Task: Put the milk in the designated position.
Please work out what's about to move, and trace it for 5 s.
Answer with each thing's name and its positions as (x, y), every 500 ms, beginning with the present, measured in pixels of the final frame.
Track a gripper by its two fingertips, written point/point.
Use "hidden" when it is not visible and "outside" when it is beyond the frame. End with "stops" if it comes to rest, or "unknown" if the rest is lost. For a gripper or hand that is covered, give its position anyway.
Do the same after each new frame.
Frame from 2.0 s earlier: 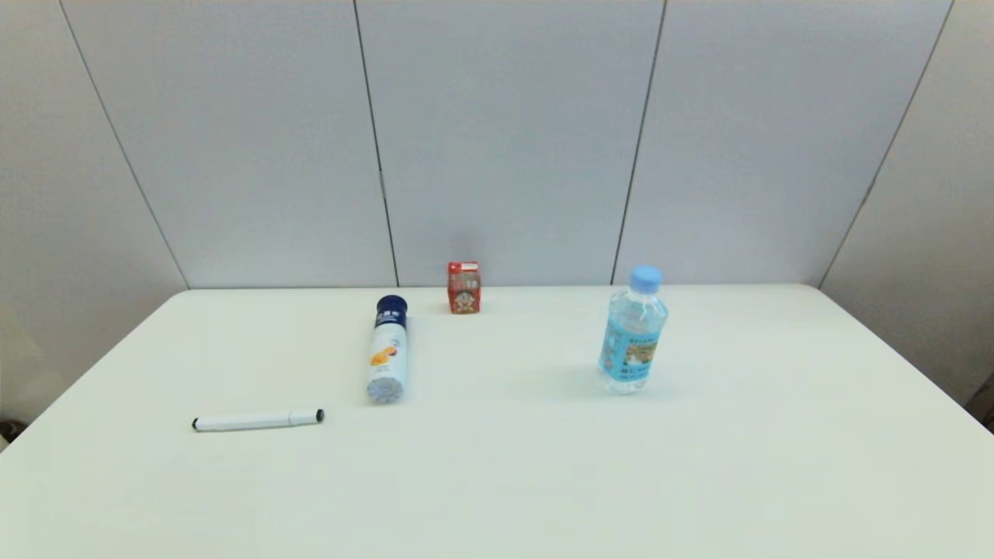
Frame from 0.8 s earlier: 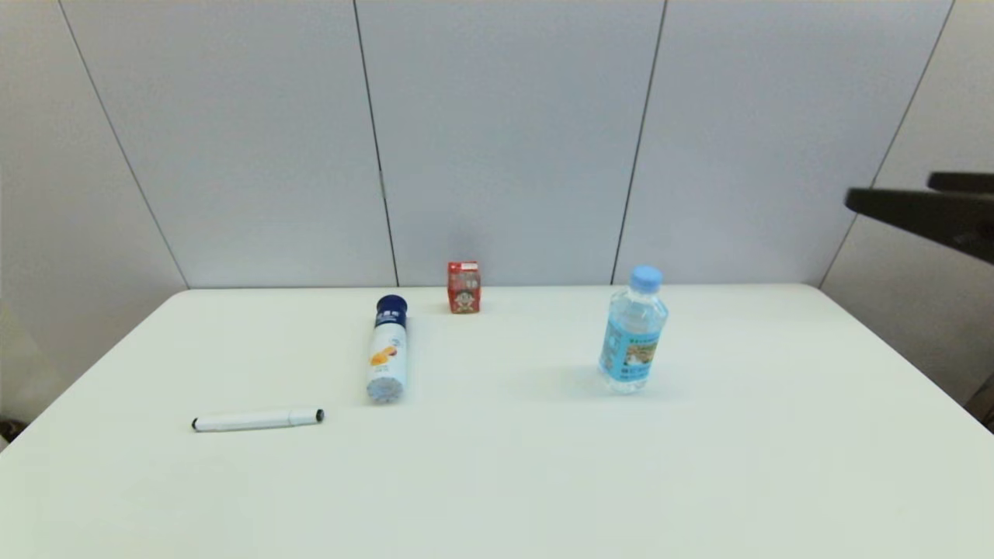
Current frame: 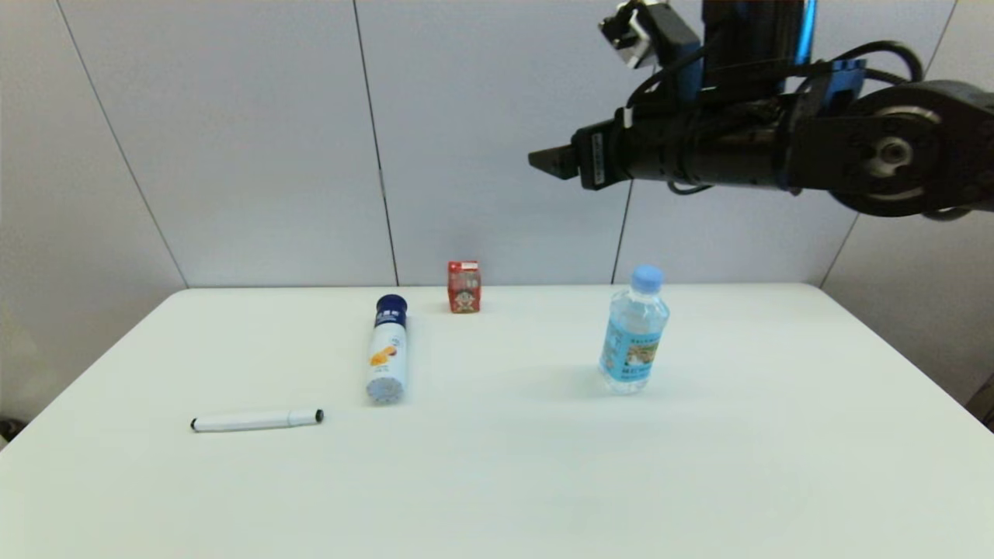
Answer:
robot's right gripper: (536, 139)/(603, 119) (491, 172)/(552, 151) (463, 228)/(518, 205) (443, 256)/(495, 231) (440, 264)/(492, 239) (438, 270)/(489, 246) (444, 277)/(494, 253) (443, 274)/(494, 250) (451, 235)/(507, 210) (501, 197)/(565, 172) (698, 162)/(777, 142)

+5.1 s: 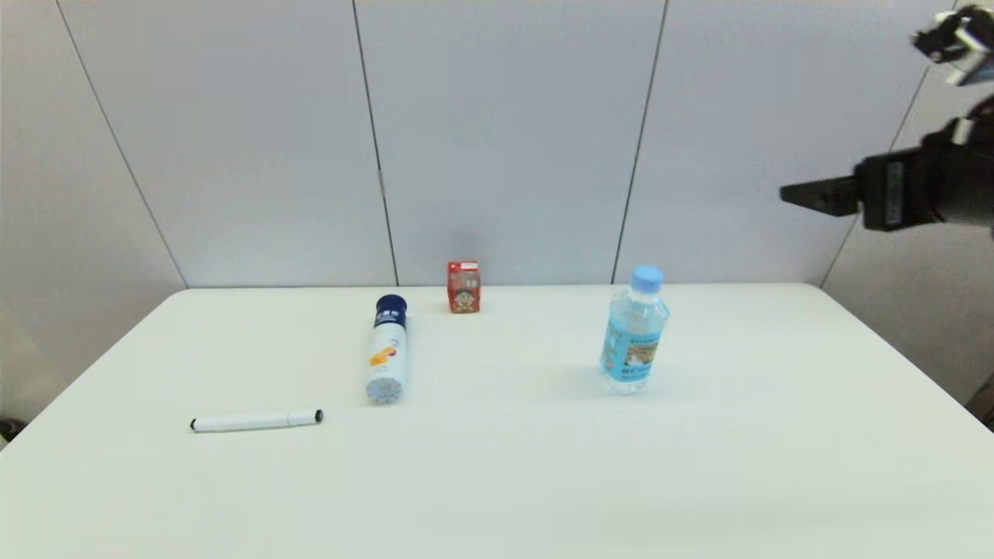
robot's left gripper: outside outside outside outside outside outside outside outside outside outside/(85, 477) (114, 264)/(211, 301)
robot's right gripper: (764, 180)/(852, 160) (928, 353)/outside (955, 524)/outside outside outside stops

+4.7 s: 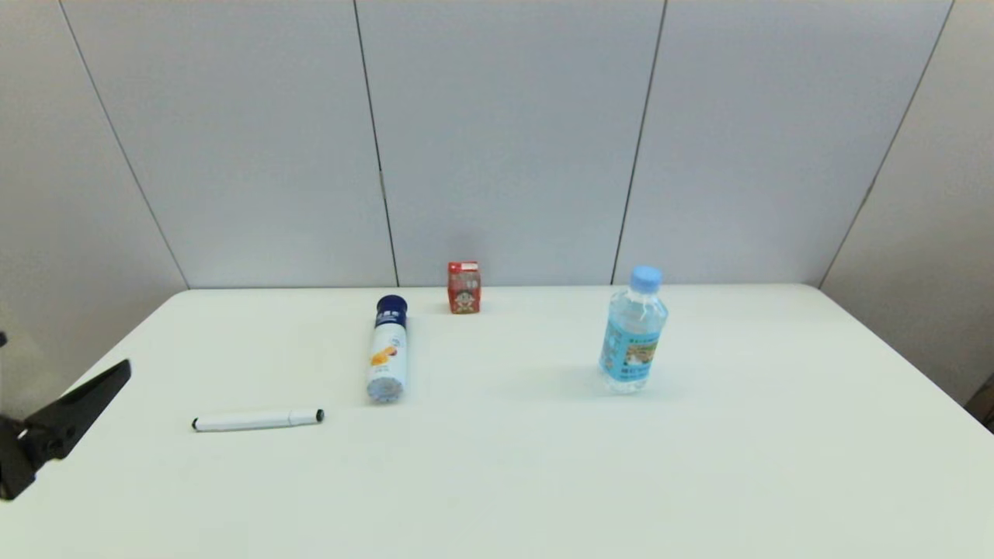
small red milk carton: (464, 287) (464, 287) (464, 287) (464, 287) (464, 287) (464, 287) (464, 287) (466, 288) (465, 290) (461, 261) (407, 233)
robot's left gripper: (1, 351)/(129, 373) (209, 242)/(283, 281) (326, 198)/(377, 239) (401, 231)/(440, 272) (423, 243)/(459, 280) (432, 254)/(466, 288) (447, 258)/(480, 291) (460, 270)/(486, 296) (469, 281)/(475, 288) (465, 257)/(472, 264) (434, 216)/(443, 223)

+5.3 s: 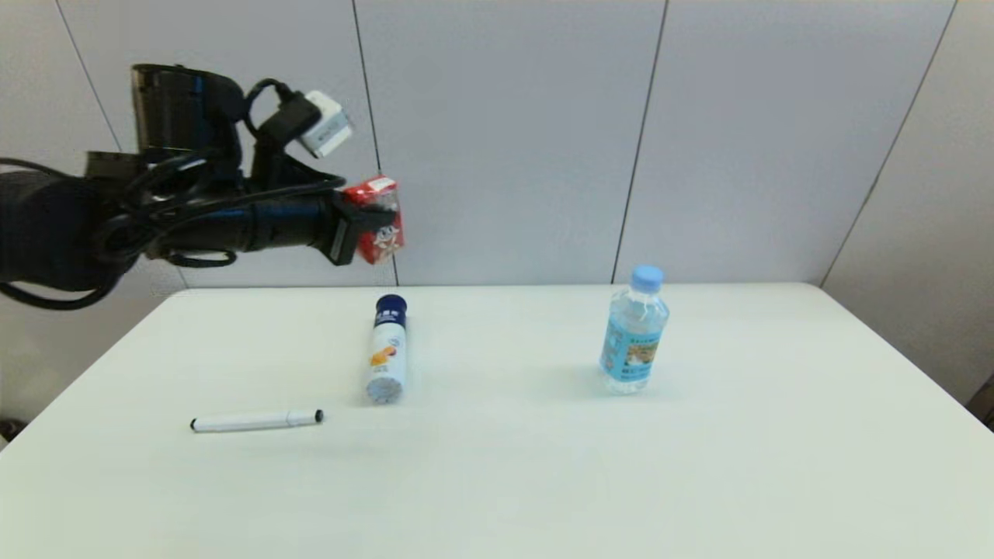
small red milk carton: (373, 219) (262, 335) (242, 397) (228, 414) (219, 437) (220, 440) stops
robot's left gripper: (385, 208)/(395, 217) (274, 311)/(286, 321) (261, 374)/(271, 386) (243, 397)/(251, 409) (236, 420)/(244, 431) (233, 409)/(252, 435) (224, 397)/(256, 440) (177, 354)/(231, 396) (95, 316)/(187, 358) outside/(70, 512) outside

